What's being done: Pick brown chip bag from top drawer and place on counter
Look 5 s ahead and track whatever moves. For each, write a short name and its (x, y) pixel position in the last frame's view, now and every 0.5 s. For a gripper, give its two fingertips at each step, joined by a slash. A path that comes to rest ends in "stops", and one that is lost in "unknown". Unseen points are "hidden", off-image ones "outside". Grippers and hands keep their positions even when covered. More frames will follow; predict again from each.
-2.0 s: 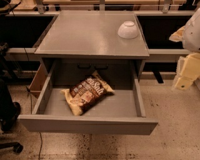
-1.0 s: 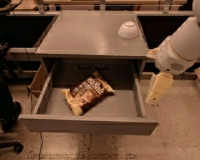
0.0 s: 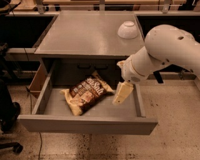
brown chip bag: (87, 93) (87, 93) (87, 93) (87, 93) (87, 93) (87, 93) (87, 93) (87, 93) (86, 91) (88, 90) (91, 85)
robot gripper: (114, 104)/(117, 64) (115, 104)/(118, 64) (108, 104)/(114, 66) (96, 104)/(104, 70) (89, 104)/(96, 73) (88, 102)/(95, 75) (88, 99)/(95, 76) (88, 95)/(93, 79) (88, 90)/(91, 82) (91, 87)/(94, 79) (95, 81)/(98, 73)

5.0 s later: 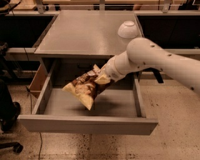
brown chip bag: (91, 85) (94, 66) (95, 45) (90, 34) (82, 30) (77, 30) (74, 30) (75, 30) (78, 30) stops
robot gripper: (95, 81)/(98, 73) (98, 62)/(101, 54) (97, 41)/(100, 32) (92, 28)/(96, 20) (84, 25)/(87, 17) (78, 26)/(81, 19) (75, 29)/(78, 22) (72, 33)/(79, 20) (67, 41)/(80, 17) (82, 49)/(93, 21) (96, 57)/(106, 25)

